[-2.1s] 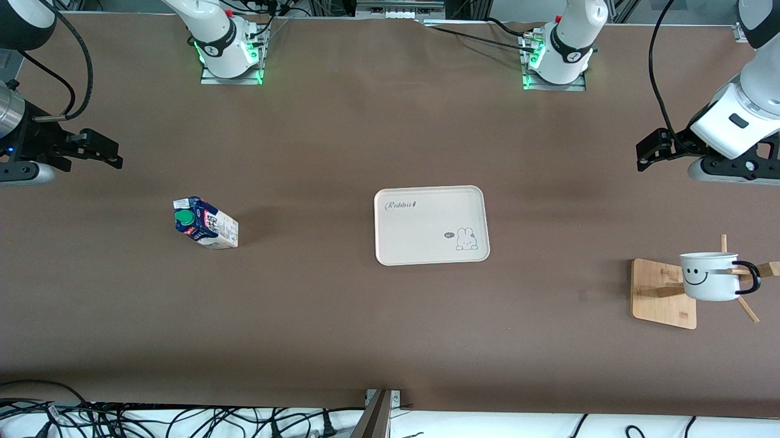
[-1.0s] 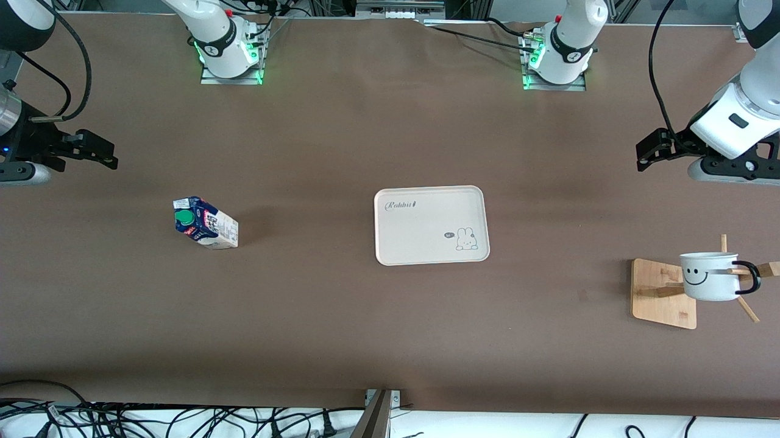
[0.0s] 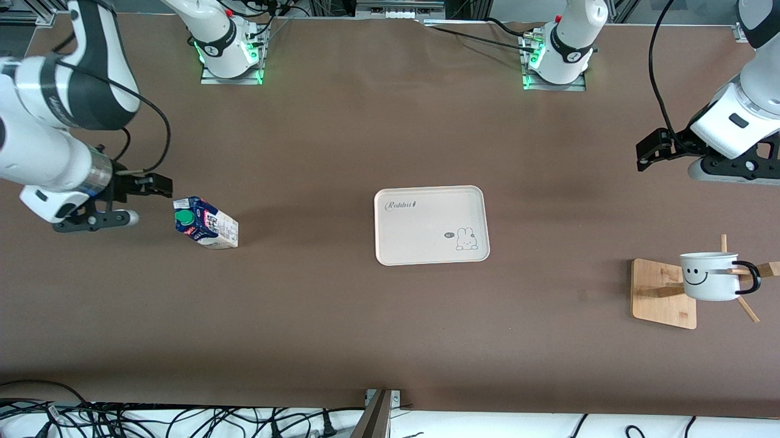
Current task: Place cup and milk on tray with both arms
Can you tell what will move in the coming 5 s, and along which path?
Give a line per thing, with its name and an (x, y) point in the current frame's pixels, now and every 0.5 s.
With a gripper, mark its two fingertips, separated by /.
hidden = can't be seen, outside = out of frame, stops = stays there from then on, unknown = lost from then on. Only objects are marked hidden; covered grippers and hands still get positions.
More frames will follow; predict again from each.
blue and white milk carton: (206, 223) (206, 223) (206, 223) (206, 223) (206, 223) (207, 223) (226, 222) (244, 221) (270, 219) (360, 209) (389, 205)
white smiley mug: (714, 276) (714, 276) (714, 276) (714, 276) (714, 276) (714, 276) (715, 277) (715, 279) (715, 280) (710, 279) (692, 275)
robot's left gripper: (640, 167)/(690, 171) (640, 168)/(690, 171) (639, 173)/(689, 177) (631, 203)/(680, 207) (643, 224)/(688, 219) (673, 241)/(707, 229) (678, 263)/(702, 248) (686, 274)/(699, 261) (692, 273)/(694, 271) (692, 273)/(693, 272) (667, 264)/(669, 263)
robot's right gripper: (127, 198)/(168, 194) (157, 205)/(193, 202) (157, 206)/(194, 204) (157, 201)/(193, 201) (161, 206)/(196, 207) (167, 209)/(197, 210) (171, 211)/(198, 211) (177, 214)/(196, 214) (240, 204)/(260, 202) (357, 187)/(377, 185) (381, 185)/(400, 183)

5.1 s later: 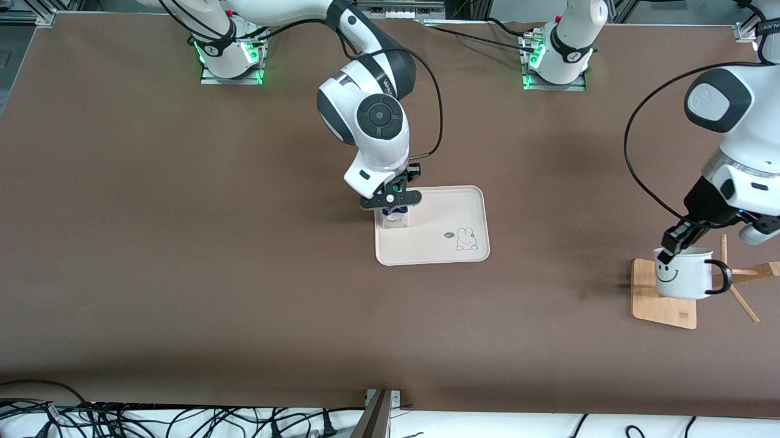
white smiley mug: (689, 274) (659, 241) (641, 190) (619, 166) (574, 166) (513, 184) (472, 202) (466, 206) stops
robot's left gripper: (662, 262)/(664, 261) (636, 229)/(638, 229) (622, 170)/(626, 170) (605, 141)/(609, 141) (572, 143)/(575, 143) (494, 173)/(497, 173) (453, 203)/(455, 203) (443, 205)/(445, 204) (444, 210)/(455, 205) (442, 208)/(475, 199) (501, 203)/(541, 205)
robot's right gripper: (379, 187)/(398, 185) (376, 189)/(396, 187) (367, 193)/(404, 190) (283, 200)/(327, 201) (150, 190)/(196, 190) (101, 143)/(146, 144) (104, 147)/(150, 147) (96, 152)/(144, 152) (86, 153)/(136, 151) stops

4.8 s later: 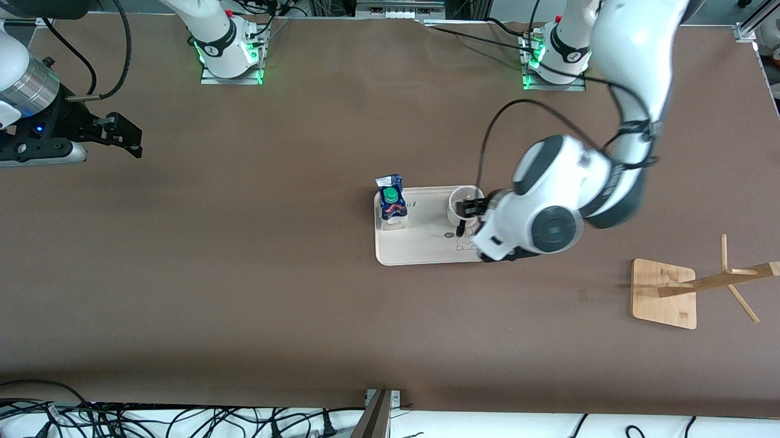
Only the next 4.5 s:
robot's left gripper: (465, 203)/(502, 198) (538, 203)/(581, 213) (593, 189)/(644, 198) (651, 174)/(704, 175) (647, 164)/(699, 165) stops

